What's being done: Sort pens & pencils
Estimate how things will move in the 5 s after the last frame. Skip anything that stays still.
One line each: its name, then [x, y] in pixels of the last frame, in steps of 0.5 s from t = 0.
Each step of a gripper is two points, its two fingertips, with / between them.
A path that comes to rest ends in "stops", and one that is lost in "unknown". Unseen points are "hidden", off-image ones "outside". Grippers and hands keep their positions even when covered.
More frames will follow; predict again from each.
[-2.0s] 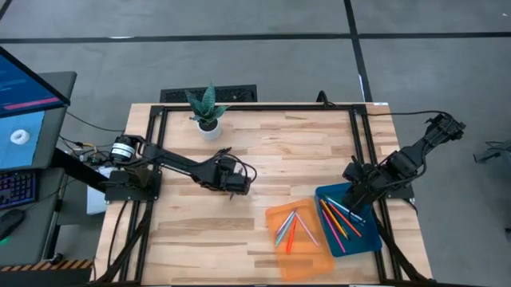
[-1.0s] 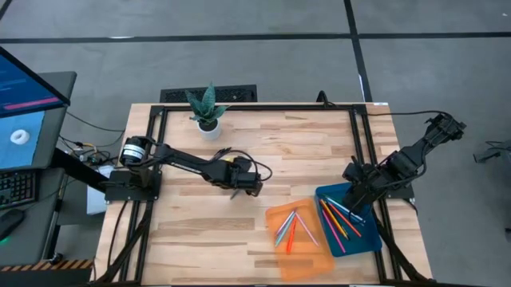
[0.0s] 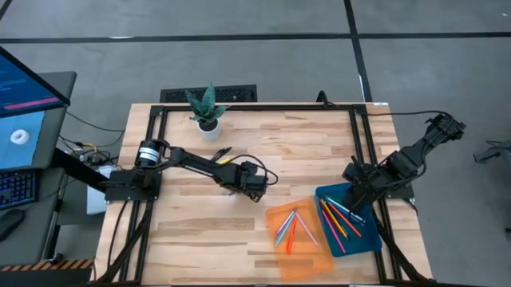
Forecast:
blue-gray pen: [244, 185] [247, 188] [252, 190] [269, 197] [284, 202] [291, 201] [297, 215] [298, 225] [294, 228] stops
robot's left gripper: [243, 182]/[249, 186] [244, 188]/[245, 188] [253, 186]/[253, 187] [272, 192]/[273, 192] [288, 199]/[288, 200] [292, 198]/[293, 198] [299, 213]/[300, 213] [303, 225]/[303, 225] [296, 225]/[301, 229] [282, 184]/[289, 193] [241, 151]/[247, 159]

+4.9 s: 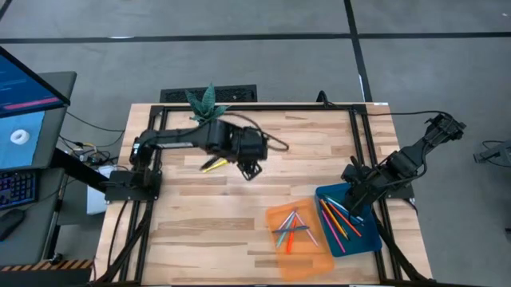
yellow pen: [217, 165] [217, 165] [217, 165] [219, 166] [232, 173] [247, 185] [258, 197] [266, 206] [268, 208] stops
robot's left gripper: [241, 152]/[247, 160] [227, 154]/[232, 160] [216, 162]/[221, 168] [216, 167]/[219, 172] [230, 174]/[230, 174] [254, 184]/[255, 184] [264, 203]/[265, 204] [267, 207]/[268, 208] [271, 211]/[272, 212] stops

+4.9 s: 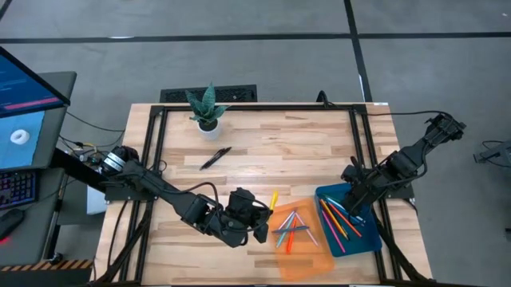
yellow pen: [270, 210] [271, 208] [272, 207] [272, 206] [273, 206] [280, 209] [287, 218] [287, 235] [291, 234] [293, 240] [295, 246]
robot's left gripper: [271, 210]/[272, 211] [273, 210]/[274, 211] [273, 209]/[274, 210] [273, 209]/[274, 209] [274, 207]/[275, 208] [281, 209]/[282, 210] [288, 217]/[289, 218] [290, 234]/[291, 235] [289, 230]/[292, 232] [291, 232]/[299, 238] [296, 212]/[302, 220]

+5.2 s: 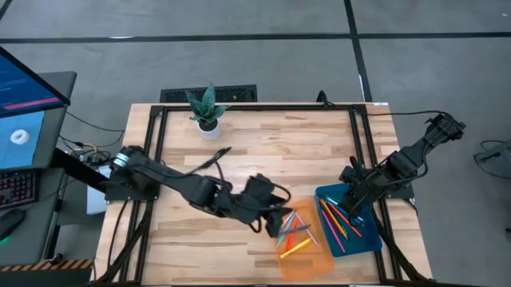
purple-black pen: [218, 157] [218, 157] [218, 157] [218, 157] [218, 157] [219, 158] [220, 160] [220, 160] [221, 162] [229, 169] [258, 186]
robot's left gripper: [287, 202]/[293, 211] [266, 185]/[272, 193] [239, 167]/[247, 173] [229, 159]/[237, 164] [211, 157]/[217, 162] [219, 172]/[225, 176] [225, 157]/[231, 163] [220, 153]/[226, 159] [218, 159]/[223, 164] [225, 171]/[225, 171] [259, 186]/[260, 186]

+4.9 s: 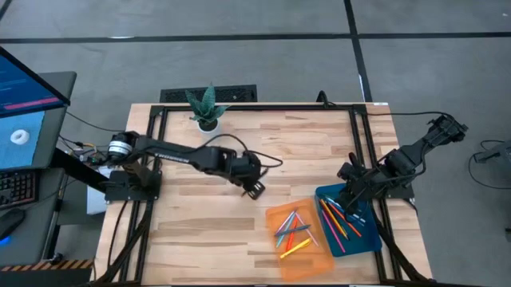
purple-black pen: [255, 183] [269, 198] [284, 213] [292, 221] stops
black pen: hidden hidden hidden [210, 159] [210, 159] hidden [210, 159] [210, 159] [217, 161] [228, 164] [269, 175]
robot's left gripper: [252, 182]/[253, 182] [281, 196]/[281, 197] [288, 215]/[289, 216] [293, 223]/[294, 224] [294, 219]/[299, 226] [277, 176]/[283, 184] [226, 154]/[234, 159] [217, 155]/[224, 160] [207, 159]/[214, 164] [213, 168]/[214, 169] [267, 173]/[268, 173]

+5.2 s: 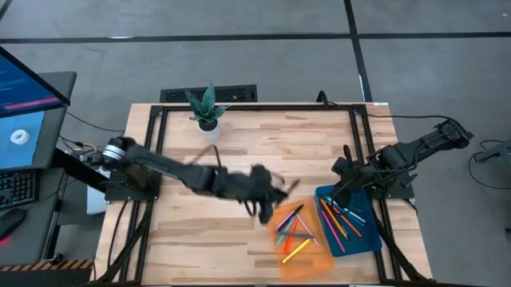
black pen: [287, 193] [297, 228] [304, 244] stops
robot's left gripper: [286, 191]/[286, 191] [295, 228]/[295, 230] [299, 221]/[303, 231] [255, 155]/[250, 170] [207, 171]/[196, 186] [192, 182]/[180, 193] [191, 182]/[181, 192] [200, 172]/[196, 184] stops
robot's right gripper: [330, 195]/[335, 187] [330, 195]/[335, 187] [330, 195]/[334, 186] [374, 151]/[368, 138] [417, 124]/[406, 113] [376, 145]/[369, 134] [335, 166]/[331, 155] [323, 166]/[322, 156] stops

